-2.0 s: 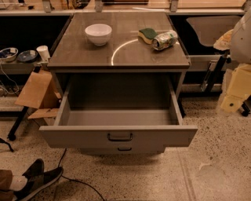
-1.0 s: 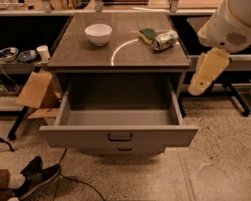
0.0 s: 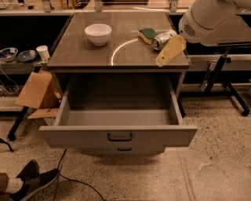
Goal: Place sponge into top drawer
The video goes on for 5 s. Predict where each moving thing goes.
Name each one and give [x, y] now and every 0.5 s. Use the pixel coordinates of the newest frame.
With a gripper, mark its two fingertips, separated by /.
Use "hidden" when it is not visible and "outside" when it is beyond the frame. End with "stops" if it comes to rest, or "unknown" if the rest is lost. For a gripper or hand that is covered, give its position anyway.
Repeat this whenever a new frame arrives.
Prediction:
robot gripper: [158, 64]/[158, 61] [156, 54]/[155, 51] [148, 50]/[148, 47] [139, 44]/[139, 41] [135, 38]/[135, 33] [131, 31]/[131, 27] [128, 26]/[128, 22] [125, 26]/[125, 23] [122, 29]/[122, 25] [127, 30]/[126, 27] [131, 31]/[130, 27]

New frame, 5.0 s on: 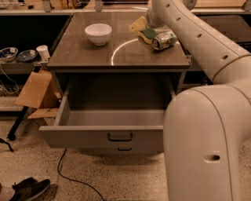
robot gripper: [131, 31]/[130, 27] [132, 31]/[132, 28] [133, 34]/[133, 31] [133, 34]/[133, 31] [132, 34]/[132, 31] [130, 36]/[130, 33] [131, 37]/[131, 33] [135, 39]/[134, 36] [138, 40]/[138, 36] [134, 40]/[134, 36] [130, 40]/[130, 37]

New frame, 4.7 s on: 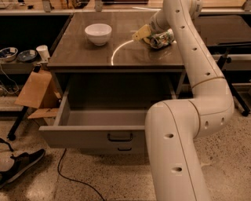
green and yellow sponge: [148, 36] [148, 36] [148, 36] [148, 36] [148, 36] [147, 36] [147, 37] [145, 38] [140, 39] [137, 38] [135, 35]
robot gripper: [133, 39]/[133, 36] [129, 41]/[129, 38] [126, 42]/[126, 39] [125, 44]/[126, 40] [124, 45]/[125, 42] [127, 46]/[128, 42] [129, 47]/[130, 42] [133, 46]/[135, 39] [134, 42]/[138, 35] [133, 38]/[138, 33] [132, 34]/[136, 29]

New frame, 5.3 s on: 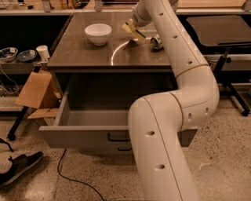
green and yellow sponge: [134, 32] [136, 27] [138, 24] [139, 22] [139, 20] [134, 17] [117, 11] [100, 10] [83, 13] [66, 16] [47, 22]
robot gripper: [131, 30]/[134, 26] [134, 25]/[136, 22] [137, 21]/[138, 18] [139, 21]/[138, 16] [140, 19]/[140, 15] [136, 15]/[135, 11] [120, 11]/[119, 6] [104, 8]/[103, 4] [88, 11]/[87, 6] [72, 14]/[71, 8] [53, 20]/[53, 14]

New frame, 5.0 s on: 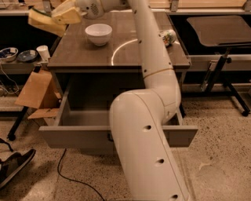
green and yellow sponge: [47, 22] [35, 26] [31, 24] [34, 25] [34, 27] [35, 25] [40, 13] [65, 28] [92, 64] [105, 81] [113, 93]
robot gripper: [53, 20]/[53, 14] [43, 23]/[41, 17] [38, 20]/[37, 15] [42, 22]/[41, 16] [43, 24]/[41, 18] [45, 22]/[42, 16] [52, 9]/[49, 2] [77, 28]/[75, 21] [100, 64]/[99, 58] [111, 80]/[110, 76] [116, 91]/[116, 87]

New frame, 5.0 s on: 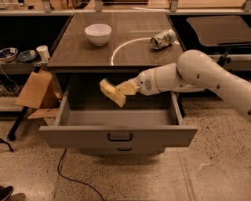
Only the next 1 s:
green and yellow sponge: [113, 93] [117, 99] [122, 104]
robot gripper: [116, 91]/[116, 87] [119, 98]/[119, 94] [121, 102]/[121, 98]

